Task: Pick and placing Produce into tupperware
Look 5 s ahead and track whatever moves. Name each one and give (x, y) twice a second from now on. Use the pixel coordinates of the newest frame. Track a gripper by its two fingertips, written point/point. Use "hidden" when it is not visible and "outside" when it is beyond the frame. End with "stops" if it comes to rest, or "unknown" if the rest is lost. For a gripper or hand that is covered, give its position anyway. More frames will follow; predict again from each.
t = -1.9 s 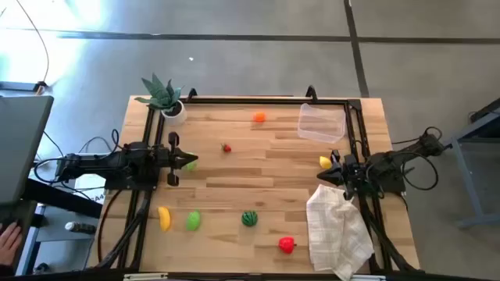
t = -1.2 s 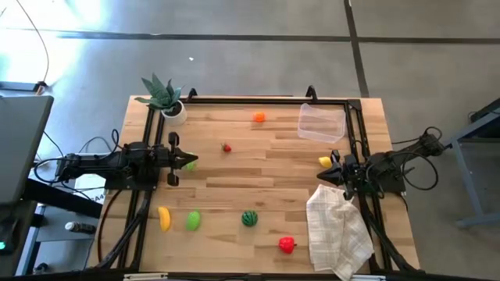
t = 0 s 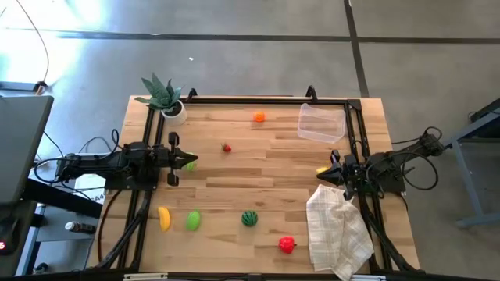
clear plastic container: (321, 123) (321, 123) (321, 123) (321, 123) (321, 123) (321, 123) (321, 123) (321, 123) (321, 123) (320, 126) (313, 131)
robot's left gripper: (198, 158)/(198, 158) (198, 158)/(198, 158) (197, 151)/(197, 151) (189, 142)/(189, 142) (161, 135)/(161, 135) (191, 134)/(191, 134) (210, 133)/(210, 133) (218, 117)/(218, 117) (224, 116)/(224, 116) (227, 120)/(227, 120) (227, 120)/(227, 120)
robot's right gripper: (317, 176)/(317, 176) (317, 176)/(317, 176) (321, 170)/(321, 170) (333, 138)/(333, 138) (357, 126)/(357, 126) (364, 98)/(364, 98) (344, 110)/(344, 110) (290, 105)/(290, 105) (318, 98)/(318, 98) (308, 128)/(308, 128) (291, 138)/(291, 138)

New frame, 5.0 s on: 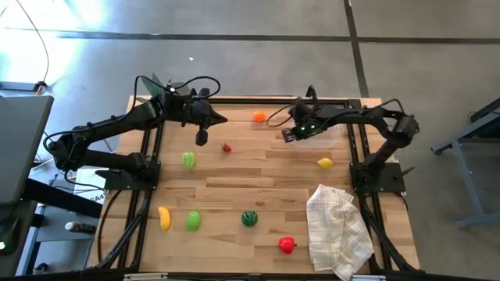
clear plastic container: (313, 131) (290, 145) (266, 156) (258, 160) (259, 168) (259, 170) (259, 172) stops
robot's left gripper: (227, 120)/(227, 120) (225, 123)/(225, 123) (225, 124)/(225, 124) (225, 124)/(225, 124) (226, 123)/(226, 123) (226, 123)/(226, 123) (226, 123)/(226, 123) (226, 123)/(226, 123) (225, 122)/(225, 123) (198, 128)/(198, 128) (187, 135)/(187, 135)
robot's right gripper: (291, 138)/(291, 138) (265, 160)/(265, 160) (241, 170)/(241, 170) (245, 163)/(245, 163) (262, 171)/(262, 171) (257, 175)/(257, 175) (247, 177)/(247, 177) (248, 189)/(248, 189) (249, 186)/(249, 186) (251, 161)/(251, 161) (295, 145)/(295, 145)

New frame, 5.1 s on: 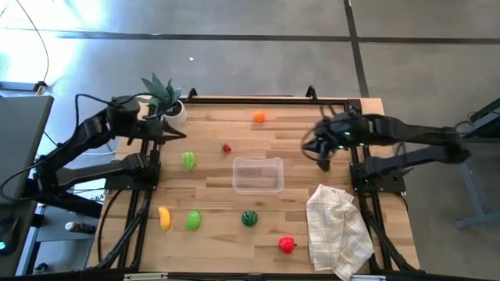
robot's left gripper: (187, 138)/(187, 138) (191, 143)/(191, 143) (191, 146)/(191, 146) (188, 151)/(185, 156) (187, 157)/(185, 161) (184, 162)/(182, 166) stops
robot's right gripper: (303, 147)/(303, 147) (321, 151)/(321, 150) (323, 151)/(324, 144) (326, 153)/(327, 145) (327, 158)/(328, 150) (335, 161)/(337, 155) (328, 164)/(330, 157) (318, 166)/(322, 160) (327, 170)/(330, 165) (323, 169)/(328, 161) (320, 171)/(325, 163)

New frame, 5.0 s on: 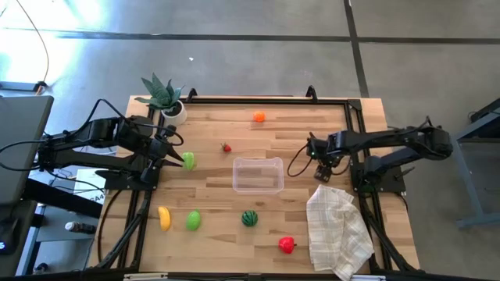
yellow lemon: (324, 166) (324, 166) (324, 166) (324, 166) (324, 166) (319, 164) (299, 157) (279, 149) (269, 153) (261, 160) (253, 167)
robot's right gripper: (320, 171)/(325, 163) (324, 176)/(328, 168) (326, 177)/(331, 168) (326, 177)/(331, 168) (326, 176)/(331, 168) (325, 176)/(329, 169) (310, 168)/(314, 160) (274, 155)/(275, 146) (252, 176)/(252, 166) (252, 182)/(252, 173) (252, 181)/(252, 173)

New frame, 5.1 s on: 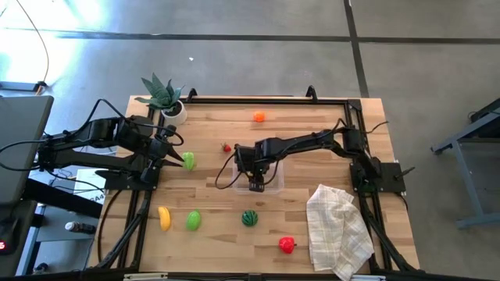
robot's right gripper: (252, 182)/(252, 173) (252, 182)/(252, 173) (252, 181)/(252, 171) (250, 183)/(250, 172) (252, 182)/(253, 171) (258, 179)/(259, 167) (280, 184)/(280, 171) (298, 234)/(294, 218) (292, 245)/(294, 229) (294, 253)/(297, 239) (289, 253)/(291, 238)

